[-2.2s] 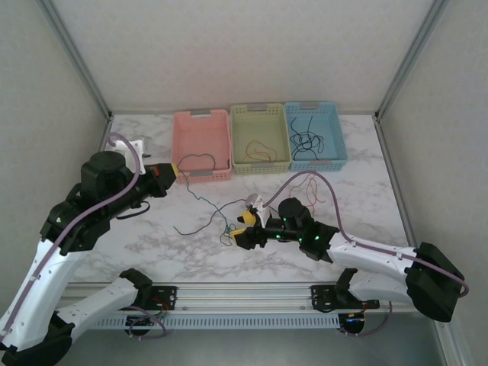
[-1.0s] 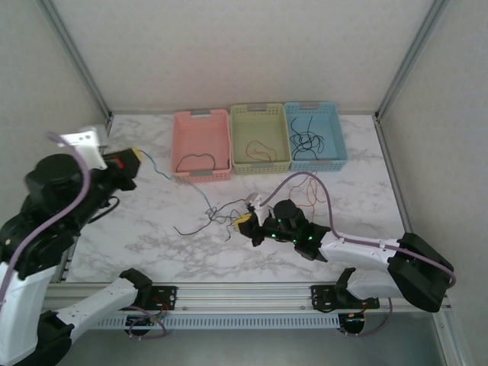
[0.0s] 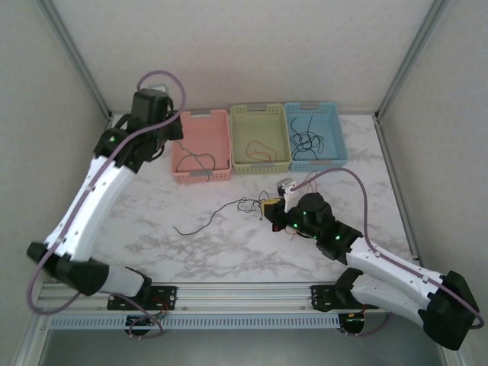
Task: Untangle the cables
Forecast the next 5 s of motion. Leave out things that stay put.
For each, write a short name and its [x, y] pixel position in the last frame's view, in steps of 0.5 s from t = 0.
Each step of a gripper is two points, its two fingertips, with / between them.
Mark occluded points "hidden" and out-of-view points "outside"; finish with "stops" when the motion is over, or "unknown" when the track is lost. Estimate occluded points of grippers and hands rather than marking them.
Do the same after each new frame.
pink basket: [201, 146] [201, 146] [201, 146] [201, 146] [202, 158] [203, 166] stops
wavy green cable: [194, 158] [208, 131] [211, 123] [206, 138] [212, 159] [214, 168] [211, 167] stops
arched green cable: [198, 161] [198, 161] [198, 161] [198, 161] [199, 174] [200, 182] stops
curly black cable: [255, 205] [261, 207] [265, 209] [265, 209] [265, 209] [265, 209] [265, 209] [260, 201] [269, 175] [311, 143] [322, 143]
robot's left gripper: [163, 118]/[163, 118] [169, 101]/[170, 101] [182, 88]/[182, 88] [176, 95]/[176, 95] [198, 133]/[198, 133] [201, 141]/[203, 141] [187, 136]/[203, 134] [203, 151]/[220, 151] [201, 186]/[218, 186] [170, 199]/[190, 199] [161, 207]/[182, 207]
robot's right gripper: [261, 204]/[261, 204] [268, 207]/[268, 207] [271, 209]/[271, 209] [271, 210]/[271, 210] [271, 210]/[271, 210] [270, 211]/[270, 211] [271, 210]/[271, 210] [267, 202]/[267, 202] [278, 175]/[278, 175] [319, 131]/[319, 131] [312, 121]/[325, 128]

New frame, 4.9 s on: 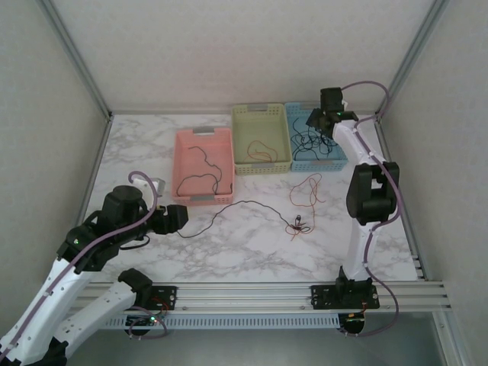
red cable: [307, 204] [307, 204] [307, 204] [307, 204] [302, 205] [289, 178] [299, 180] [313, 190] stops
small looped black cable: [300, 225] [300, 225] [300, 225] [300, 225] [300, 224] [289, 211] [276, 213] stops
robot's left gripper: [161, 207]/[182, 207] [159, 207]/[180, 207] [159, 207]/[180, 207] [159, 208]/[180, 208] [161, 208]/[182, 207] [182, 199]/[200, 200] [207, 199]/[226, 202] [236, 190]/[254, 196] [267, 191]/[281, 205] [273, 192]/[283, 209] [277, 189]/[284, 204]
robot's right gripper: [313, 119]/[326, 126] [311, 165]/[324, 172] [308, 194]/[319, 199] [308, 189]/[311, 190] [302, 178]/[302, 178] [300, 153]/[300, 153] [307, 152]/[307, 152] [320, 157]/[320, 157] [324, 157]/[324, 157] stops

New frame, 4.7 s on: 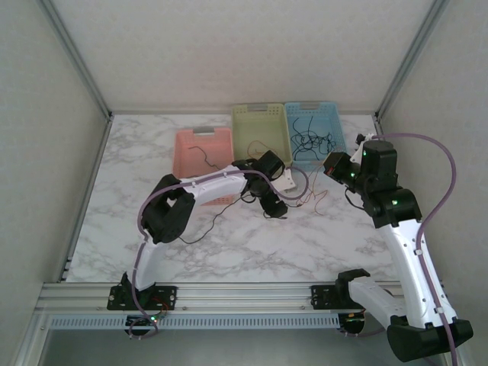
long black cable: [236, 214] [237, 215] [246, 226] [281, 241] [272, 232] [261, 191] [252, 158] [265, 131] [293, 127] [314, 129] [329, 133]
red cable: [313, 191] [313, 191] [315, 188] [322, 184] [352, 187] hidden [345, 217] [346, 211] [346, 207] stops
robot's left gripper: [273, 192]/[283, 209] [276, 190]/[284, 204] [279, 195]/[281, 198] [272, 189]/[272, 189] [238, 177]/[238, 177] [218, 144]/[218, 144] [205, 111]/[205, 111] [203, 99]/[203, 99] [251, 98]/[252, 98] [270, 113]/[270, 113] [298, 134]/[298, 134]
robot's right gripper: [326, 157]/[326, 157] [327, 159]/[327, 159] [328, 159]/[328, 159] [339, 160]/[339, 160] [386, 163]/[386, 163] [376, 173]/[376, 173] [366, 178]/[366, 178] [360, 181]/[360, 181] [355, 182]/[355, 182] [351, 183]/[351, 183] [348, 186]/[348, 186]

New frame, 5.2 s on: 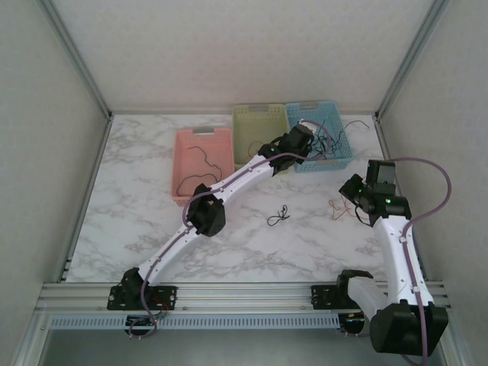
red cable: [345, 207] [344, 207] [343, 207] [337, 205] [319, 186] [276, 131] [267, 103] [259, 123] [253, 135] [250, 139] [250, 139]
robot's left gripper: [299, 140]/[299, 140] [301, 144]/[302, 144] [296, 133]/[308, 140] [281, 113]/[299, 122] [226, 137]/[247, 145] [156, 168]/[182, 173] [131, 197]/[158, 200] [128, 206]/[155, 207] [129, 206]/[156, 208] [131, 206]/[159, 208] [133, 206]/[160, 208]
robot's right gripper: [348, 185]/[348, 185] [346, 185]/[346, 185] [345, 185]/[345, 185] [341, 179]/[341, 179] [323, 146]/[323, 146] [294, 89]/[294, 89] [268, 65]/[268, 65] [258, 90]/[258, 90] [252, 113]/[266, 114] [283, 165]/[293, 166] [284, 217]/[297, 221]

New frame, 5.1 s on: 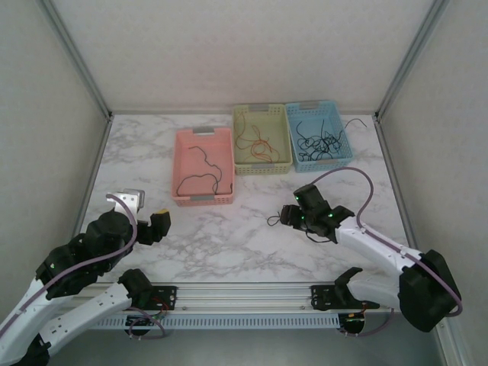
small looped black cable: [279, 217] [279, 217] [276, 217] [280, 217] [281, 217] [282, 217] [283, 208] [284, 186] [308, 146] [312, 142] [312, 143]
robot's left gripper: [133, 206]/[161, 208] [134, 206]/[161, 208] [135, 205]/[162, 207] [135, 205]/[163, 207] [141, 205]/[168, 206] [143, 203]/[170, 203] [143, 203]/[170, 204] [145, 203]/[172, 203] [117, 199]/[147, 186] [116, 196]/[144, 185] [135, 185]/[161, 180]
robot's right gripper: [282, 216]/[295, 220] [278, 214]/[287, 216] [278, 211]/[282, 212] [280, 206]/[280, 206] [302, 159]/[305, 161] [278, 211]/[291, 214] [274, 215]/[281, 217] [283, 186]/[283, 186] [306, 132]/[322, 139] [321, 180]/[341, 186] [330, 180]/[345, 183]

